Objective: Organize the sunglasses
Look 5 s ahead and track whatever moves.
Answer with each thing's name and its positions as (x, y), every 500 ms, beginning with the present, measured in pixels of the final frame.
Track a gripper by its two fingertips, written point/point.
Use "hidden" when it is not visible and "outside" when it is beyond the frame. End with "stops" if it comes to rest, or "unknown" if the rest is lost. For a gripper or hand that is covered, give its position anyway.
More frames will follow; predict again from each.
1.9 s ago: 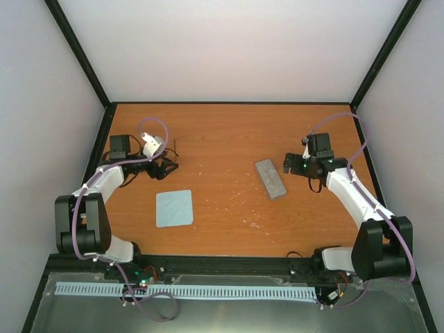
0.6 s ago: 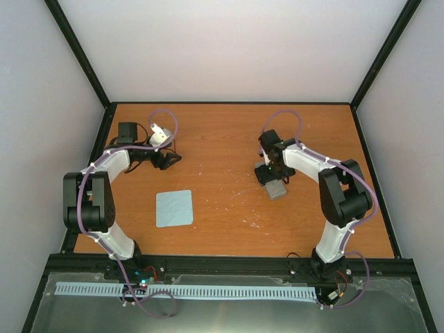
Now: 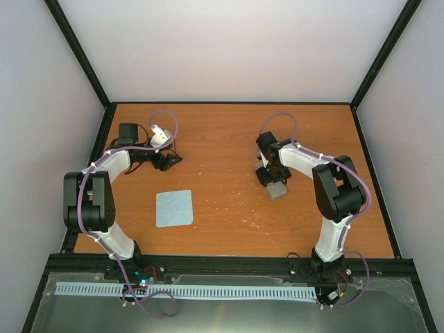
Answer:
grey glasses case with green lining: (271, 179) (264, 176) (251, 172) (240, 174) (236, 175) (238, 176) stops
robot's left gripper: (172, 146)/(181, 159) (193, 155)/(198, 167) (218, 161)/(221, 173) (224, 162)/(226, 174) (227, 166)/(228, 176) (231, 169)/(231, 178) (229, 171)/(231, 178) (221, 162)/(228, 179) (205, 155)/(215, 172) (206, 158)/(216, 174) (209, 152)/(218, 166)
robot's right gripper: (264, 184)/(279, 178) (260, 182)/(275, 176) (236, 172)/(248, 169) (232, 176)/(242, 173) (230, 179)/(240, 176) (234, 182)/(245, 178) (235, 181)/(246, 176) (238, 180)/(249, 178) (233, 174)/(243, 175) (233, 174)/(246, 176) (243, 161)/(256, 161)

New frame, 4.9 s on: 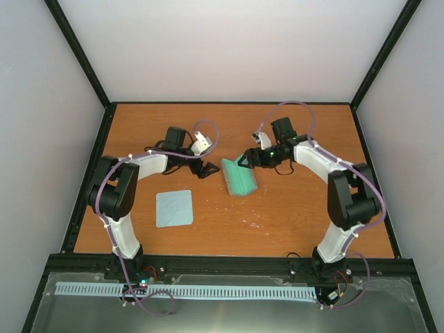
grey glasses case with green lining: (239, 175) (239, 175) (239, 176) (231, 179) (228, 170) (229, 158) (230, 156) (230, 159) stops
robot's left gripper: (208, 153)/(218, 169) (216, 141)/(222, 150) (226, 154)/(230, 161) (223, 169)/(226, 175) (215, 159)/(220, 166) (212, 151)/(219, 159) (210, 156)/(221, 167) (208, 162)/(221, 176) (203, 149)/(217, 164) (169, 155)/(178, 165) (149, 184)/(159, 191)
robot's right gripper: (239, 164)/(253, 164) (246, 186)/(251, 185) (245, 199)/(250, 199) (246, 202)/(251, 203) (241, 186)/(246, 187) (247, 166)/(252, 167) (249, 157)/(255, 158) (249, 159)/(259, 160) (251, 157)/(263, 158) (204, 180)/(214, 176) (189, 192)/(199, 186)

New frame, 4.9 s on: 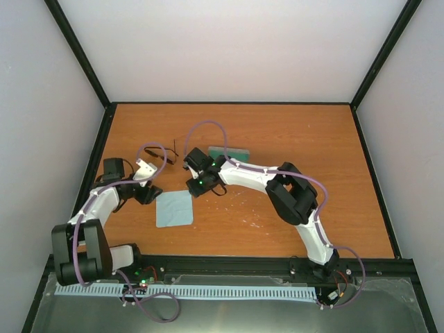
robot's left gripper: (151, 183)/(161, 191) (147, 186)/(157, 193) (146, 183)/(156, 189) (147, 186)/(157, 192) (149, 188)/(158, 195) (152, 186)/(159, 192) (153, 190)/(159, 197) (157, 195)/(159, 197) (158, 196)/(158, 196) (159, 188)/(159, 188) (160, 188)/(160, 188)
robot's right gripper: (190, 192)/(200, 186) (187, 196)/(196, 190) (186, 194)/(191, 191) (188, 193)/(189, 192) (188, 192)/(189, 192) (188, 192)/(189, 192) (189, 192)/(189, 192) (189, 192)/(189, 191) (191, 193)/(191, 192) (191, 193)/(197, 190) (186, 192)/(191, 190)

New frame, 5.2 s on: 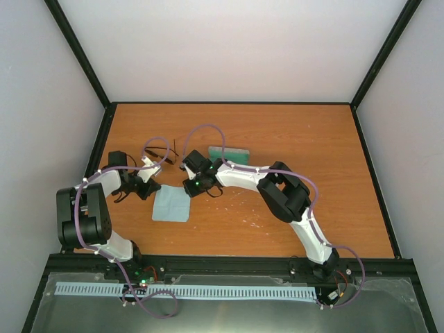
robot's left gripper: (160, 187)/(160, 187) (160, 187)/(160, 187) (161, 183)/(161, 183) (163, 183)/(163, 183) (160, 189)/(160, 189) (160, 189)/(160, 189) (160, 189)/(160, 189) (161, 188)/(161, 188) (161, 196)/(161, 196) stops

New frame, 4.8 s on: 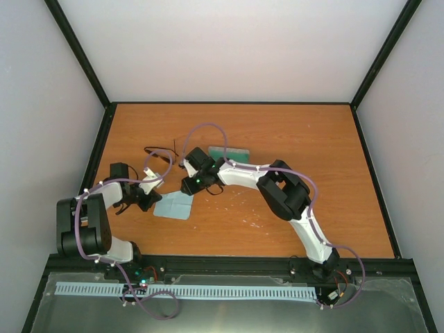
robot's right gripper: (182, 191)/(188, 188) (183, 193)/(184, 192) (186, 193)/(187, 193) (186, 191)/(186, 191) (186, 201)/(187, 200) (185, 208)/(189, 206) (185, 202)/(185, 202) (183, 201)/(183, 201) (181, 209)/(182, 208) (182, 216)/(184, 214) (179, 219)/(183, 215)

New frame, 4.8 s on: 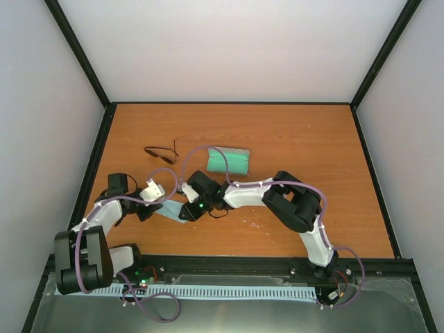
robot's left gripper: (158, 201)/(161, 206) (152, 194)/(159, 205) (155, 187)/(161, 196) (159, 192)/(164, 201) (161, 192)/(165, 200) (160, 191)/(165, 199) (160, 190)/(165, 199) (163, 188)/(167, 197) (163, 188)/(167, 197) (163, 190)/(167, 200) (160, 187)/(164, 197)
robot's right gripper: (180, 218)/(183, 215) (180, 221)/(187, 215) (187, 206)/(197, 200) (188, 207)/(198, 202) (189, 208)/(197, 203) (191, 212)/(200, 208) (191, 212)/(195, 210) stops

